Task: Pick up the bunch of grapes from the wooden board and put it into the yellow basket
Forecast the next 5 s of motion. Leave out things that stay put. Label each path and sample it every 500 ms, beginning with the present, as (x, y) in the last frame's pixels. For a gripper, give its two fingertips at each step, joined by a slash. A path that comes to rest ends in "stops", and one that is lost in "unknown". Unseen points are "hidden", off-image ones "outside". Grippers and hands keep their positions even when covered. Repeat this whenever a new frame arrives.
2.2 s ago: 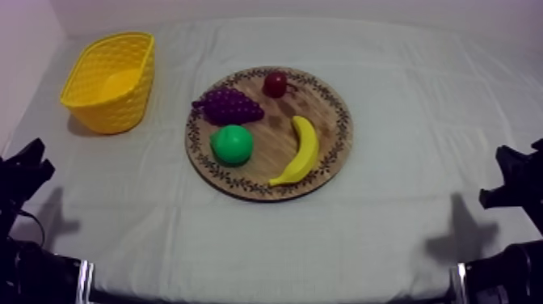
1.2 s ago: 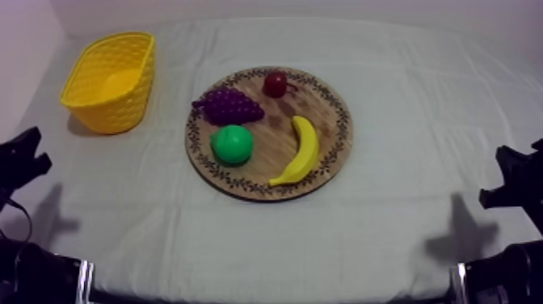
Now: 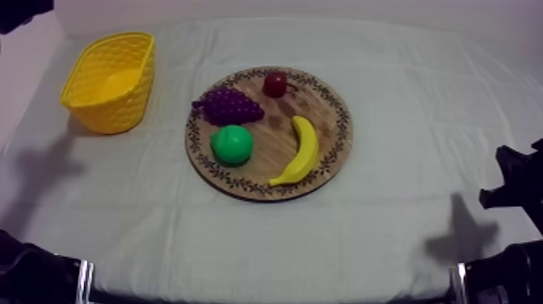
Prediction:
robot's left gripper: outside outside outside outside (212, 6)/(212, 6) (220, 52)/(220, 52) (223, 73)/(223, 73) (217, 80)/(219, 87) (209, 67)/(225, 115) (215, 79)/(232, 123) (221, 87)/(239, 126)

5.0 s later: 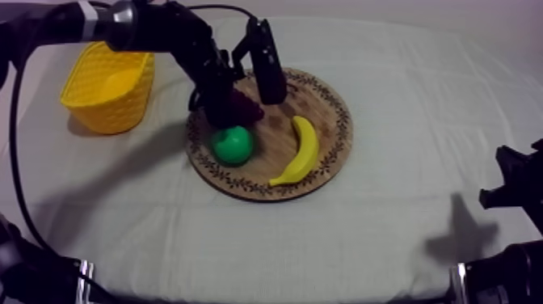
purple bunch of grapes: (228, 107) (229, 108) (229, 106) (220, 97) (185, 82) (130, 66) (69, 57) (69, 47) (96, 59) (112, 82) (121, 87)
robot's left gripper: (221, 87)/(239, 126) (223, 96)/(240, 131) (224, 99)/(239, 128) (215, 91)/(233, 120) (182, 84)/(212, 110) (111, 72)/(147, 82) (46, 71)/(80, 67) (55, 52)/(88, 43) (92, 63)/(124, 57) (103, 86)/(133, 80) (91, 82)/(131, 71)

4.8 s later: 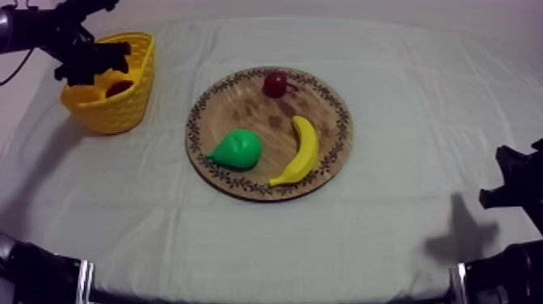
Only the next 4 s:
robot's left gripper: (96, 83)/(133, 73) (80, 86)/(117, 74) (64, 108)/(78, 102) (57, 155)/(58, 154) (43, 153)/(43, 153) (38, 151)/(38, 151) (39, 152)/(39, 152) (43, 154)/(43, 154) (44, 149)/(44, 149)

